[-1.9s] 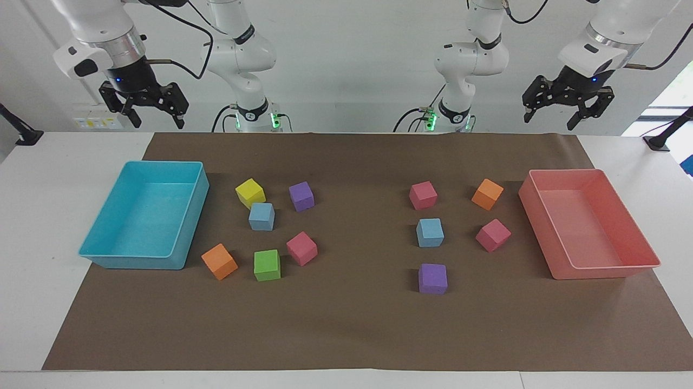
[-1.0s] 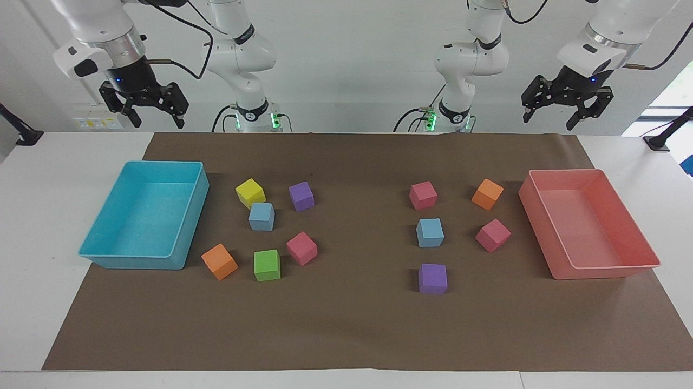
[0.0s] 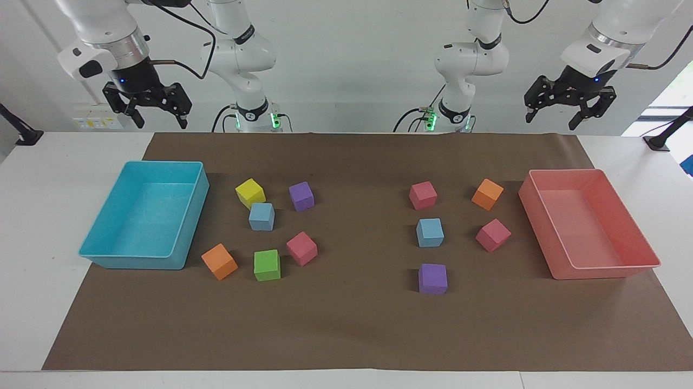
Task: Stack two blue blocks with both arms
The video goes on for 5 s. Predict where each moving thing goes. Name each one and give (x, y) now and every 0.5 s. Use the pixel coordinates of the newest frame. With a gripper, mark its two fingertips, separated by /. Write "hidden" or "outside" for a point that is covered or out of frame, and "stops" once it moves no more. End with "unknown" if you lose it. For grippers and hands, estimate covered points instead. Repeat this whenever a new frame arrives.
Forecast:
robot's right gripper: (145, 126)/(185, 127) (171, 146)/(209, 145) (216, 182)/(250, 179) (231, 203)/(263, 201) (240, 209)/(270, 208) (243, 217)/(272, 215) (248, 218)/(277, 216) (248, 218)/(276, 215) (253, 218)/(271, 217) (250, 217)/(269, 215) (257, 205)/(277, 202)

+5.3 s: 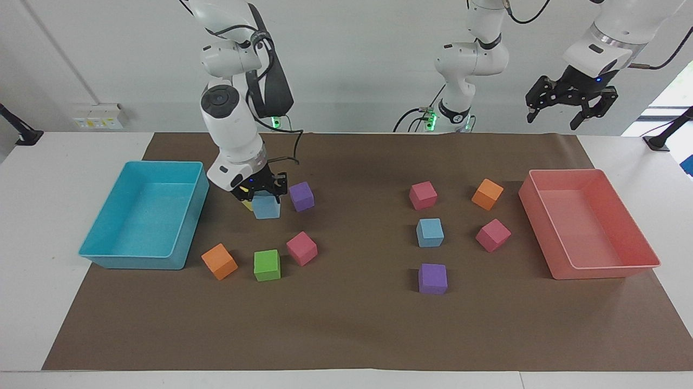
light blue block: (265, 205) (314, 206) (355, 220) stops
robot's left gripper: (533, 120)/(573, 126) (533, 120)/(573, 126) (533, 120)/(573, 126) (531, 120)/(572, 126) (531, 120)/(572, 126) (532, 120)/(572, 126) (532, 120)/(572, 126) (529, 120)/(569, 126) (528, 119)/(568, 125) (516, 129)/(556, 133) (487, 156)/(524, 160)
robot's right gripper: (274, 202)/(294, 198) (320, 212)/(339, 210) (346, 222)/(364, 220) (353, 223)/(371, 221) (350, 224)/(368, 222) (350, 224)/(367, 221) (347, 224)/(370, 220) (343, 220)/(373, 215) (318, 206)/(350, 202) (300, 216)/(330, 207) (313, 220)/(338, 211)

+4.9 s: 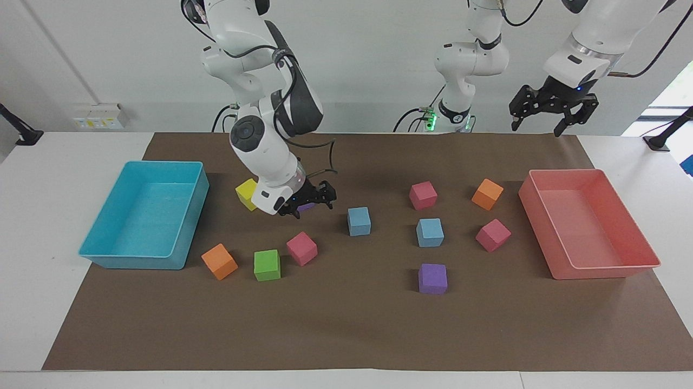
robot's left gripper: (492, 151)/(530, 155) (473, 177)/(508, 181) (441, 209)/(474, 212) (430, 225)/(461, 227) (424, 232)/(454, 232) (419, 234)/(449, 234) (416, 233)/(444, 234) (413, 232)/(442, 233) (419, 234)/(436, 234) (422, 235)/(440, 235) (414, 226)/(433, 224)
robot's right gripper: (311, 219)/(338, 210) (320, 220)/(337, 213) (330, 217)/(330, 217) (330, 220)/(330, 220) (331, 221)/(331, 221) (332, 223)/(332, 222) stops

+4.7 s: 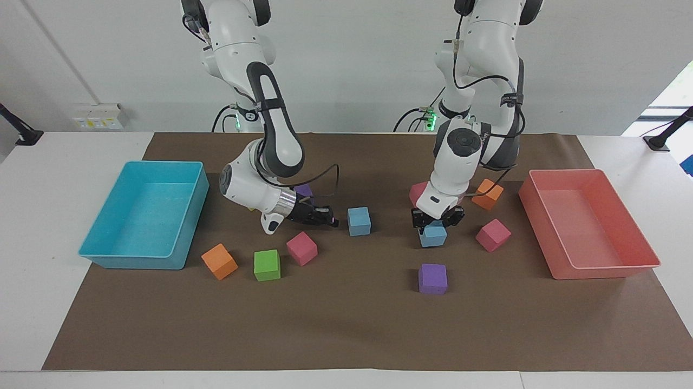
light blue block: (432, 233) (429, 228) (394, 216) (374, 212) (361, 211) stops
robot's left gripper: (422, 233)/(440, 232) (404, 222)/(422, 220) (373, 214)/(392, 213) (358, 215)/(377, 215) (351, 212)/(369, 212) (351, 213)/(369, 212) (349, 212)/(368, 211) (349, 212)/(367, 211) (349, 212)/(367, 210) (346, 211)/(372, 209) (347, 209)/(377, 207)

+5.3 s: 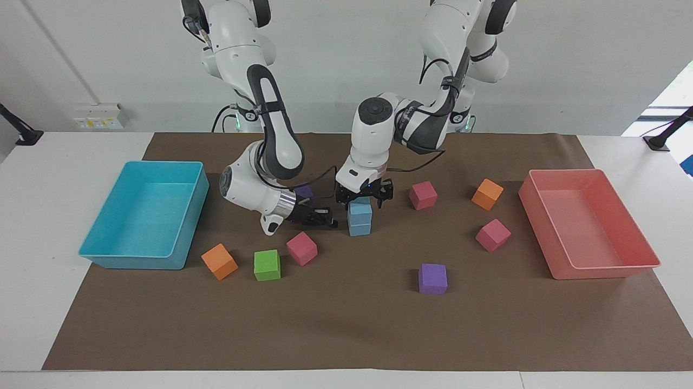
robot's left gripper: (368, 194)/(400, 192) (434, 190)/(468, 190) (489, 163)/(527, 165) (525, 132)/(565, 136) (528, 122)/(569, 126) stops
robot's right gripper: (335, 226)/(335, 226) (335, 226)/(335, 226) (327, 225)/(333, 223) (312, 223)/(327, 219) (292, 214)/(316, 210) (251, 218)/(280, 213) (210, 205)/(245, 202) (177, 176)/(214, 175) (149, 142)/(188, 143) (154, 133)/(193, 134) (153, 128)/(193, 129)

